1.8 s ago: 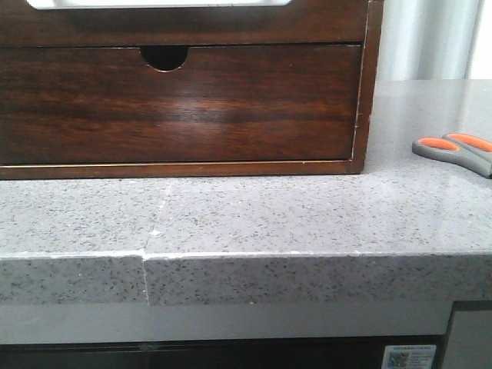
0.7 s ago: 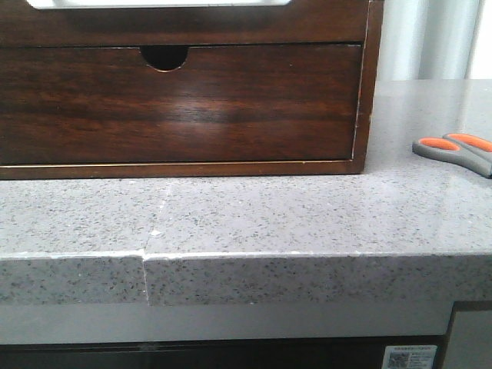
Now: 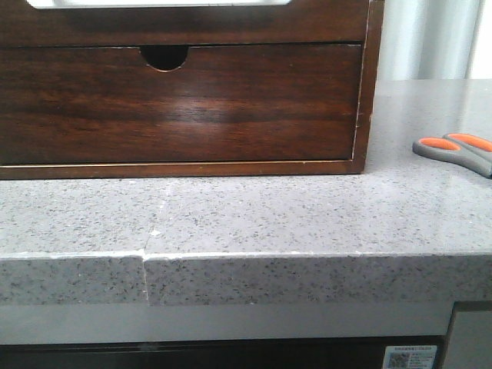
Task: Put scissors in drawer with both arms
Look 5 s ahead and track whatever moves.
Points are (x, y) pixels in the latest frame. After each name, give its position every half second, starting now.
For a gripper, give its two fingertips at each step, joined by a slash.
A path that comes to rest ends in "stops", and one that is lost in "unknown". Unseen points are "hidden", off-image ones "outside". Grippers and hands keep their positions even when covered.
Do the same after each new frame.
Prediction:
left gripper: outside outside outside outside outside outside (57, 6)/(60, 0) (80, 7)/(80, 0) (97, 8)/(95, 0) (93, 8)/(91, 0) outside

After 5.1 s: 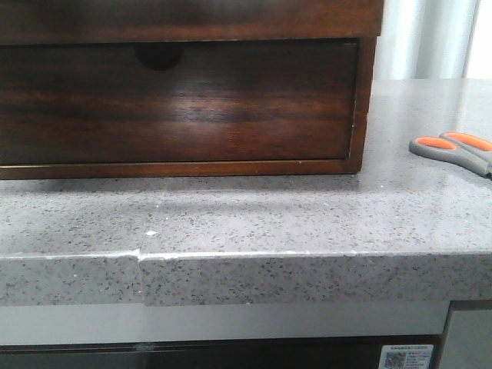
wooden drawer with white handle: (188, 20) (207, 20) (216, 20) (218, 29) (220, 38) stops

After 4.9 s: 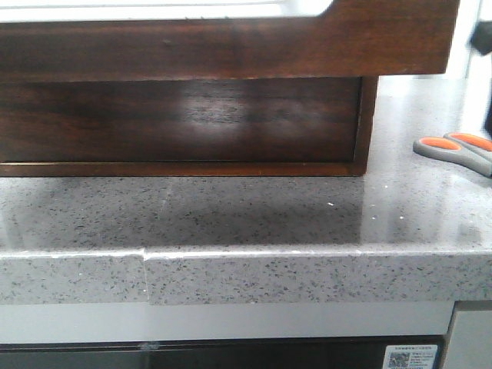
grey and orange scissors: (463, 154) (463, 154) (463, 154) (463, 154) (463, 154) (463, 154) (463, 139) (464, 115) (464, 90) hidden hidden
right gripper: (490, 138)/(489, 128) (475, 160)/(478, 143) (464, 171)/(471, 152) (462, 170)/(470, 152) (463, 172)/(470, 154) (465, 174)/(471, 157) (469, 159)/(474, 143) (474, 132)/(478, 119) (478, 106)/(483, 95) outside outside

